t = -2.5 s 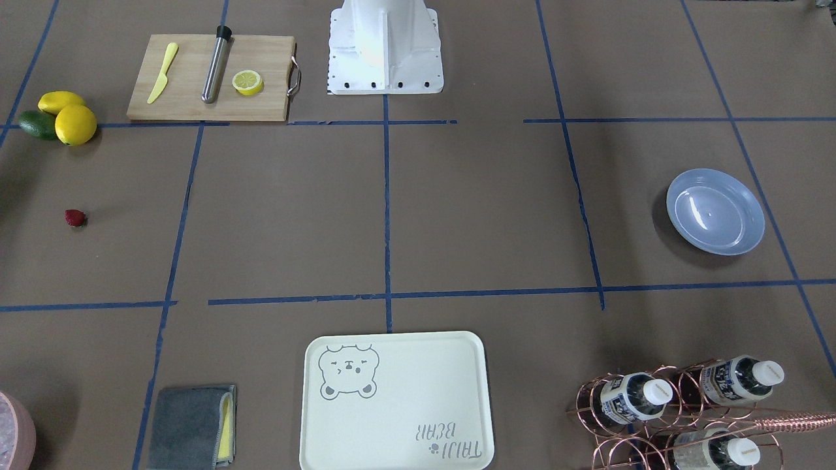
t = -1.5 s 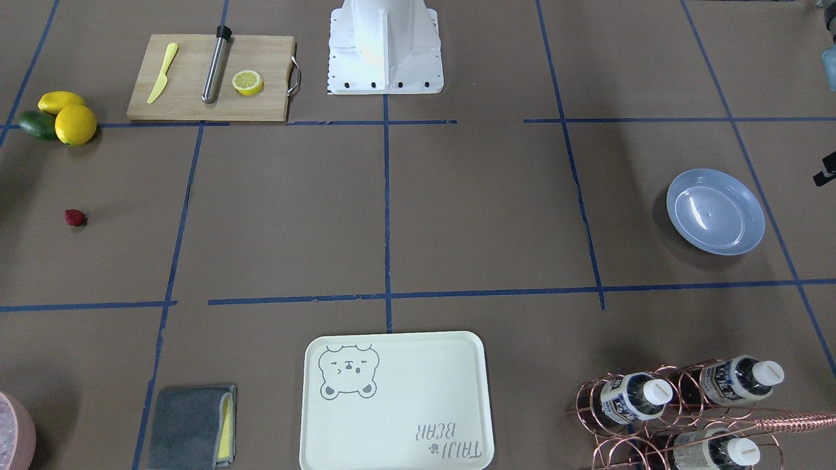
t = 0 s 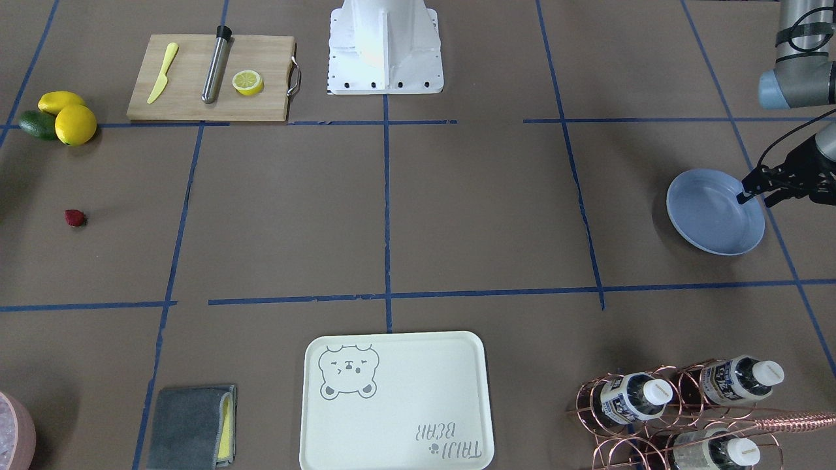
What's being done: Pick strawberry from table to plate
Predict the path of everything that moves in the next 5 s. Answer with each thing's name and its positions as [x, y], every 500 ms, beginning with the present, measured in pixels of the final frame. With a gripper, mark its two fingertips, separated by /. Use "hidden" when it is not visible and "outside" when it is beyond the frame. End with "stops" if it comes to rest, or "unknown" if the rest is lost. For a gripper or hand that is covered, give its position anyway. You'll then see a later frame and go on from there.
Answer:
light blue plate: [715, 211] [715, 212] [716, 213] [655, 218] [567, 226] [501, 221] [449, 208] [396, 196] [385, 194] stops
robot's left gripper: [767, 203]/[739, 200] [753, 203]/[746, 202] [753, 204]/[750, 204] [774, 222]/[771, 222] [656, 215]/[654, 216] [491, 190]/[489, 191] [428, 173]/[426, 174] [423, 171]/[421, 171] [436, 171]/[422, 176] [464, 171]/[430, 182] [510, 162]/[469, 173]
robot's right gripper: outside outside outside outside outside outside outside outside outside outside [5, 207]/outside

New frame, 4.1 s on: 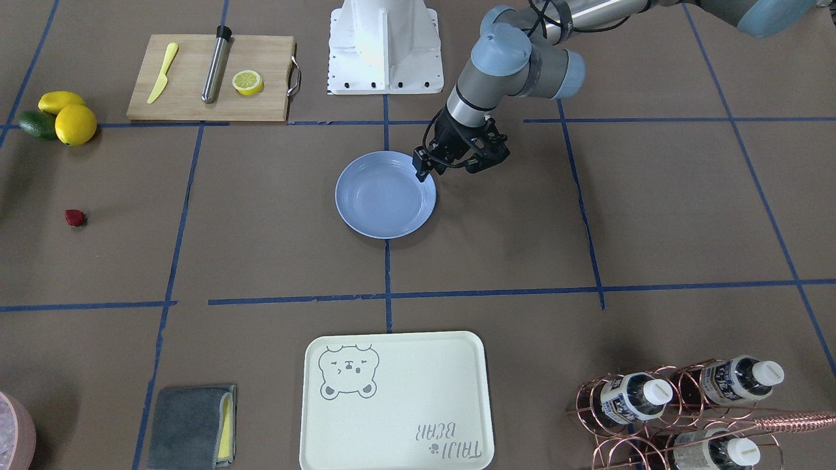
red strawberry: [76, 218] [76, 218] [76, 218] [76, 218] [76, 218] [76, 218] [76, 218] [76, 218] [78, 218] [94, 218] [200, 204]
robot's left gripper: [438, 171]/[421, 177] [469, 171]/[434, 182] [517, 162]/[475, 174] [564, 167]/[518, 179] [571, 169]/[525, 180] [571, 169]/[524, 180] [570, 168]/[523, 179] [569, 168]/[522, 179] [568, 168]/[522, 178] [579, 171]/[532, 182] [635, 185]/[583, 194]
robot's right gripper: outside outside [17, 209]/outside [71, 219]/[22, 224] [97, 219]/[50, 223] [100, 218]/[56, 221] [96, 220]/[68, 222] [96, 219]/[68, 221] [93, 220]/[74, 221] [109, 219]/[92, 222] [197, 218]/[179, 220]

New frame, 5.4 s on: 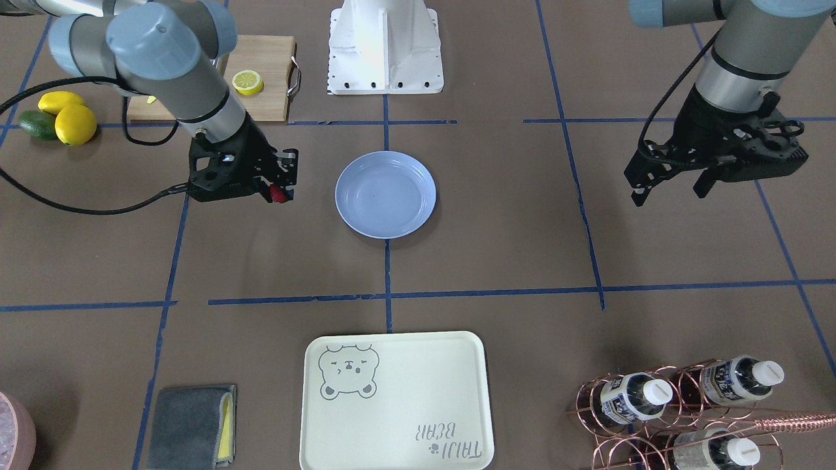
red strawberry: [278, 193] [334, 195] [375, 197] hidden hidden hidden [385, 196] stops
robot's left gripper: [696, 195]/[638, 201] [777, 207]/[713, 209] outside/[767, 209] outside/[772, 208] outside/[774, 211] outside/[776, 213] outside/[781, 213] outside/[824, 194] outside outside outside
robot's right gripper: [290, 196]/[273, 199] [355, 197]/[338, 198] [388, 200]/[372, 201] [393, 200]/[378, 201] [395, 198]/[380, 199] [407, 195]/[376, 198] [390, 179]/[340, 182] [255, 174]/[195, 180] [72, 200]/[5, 211] outside outside

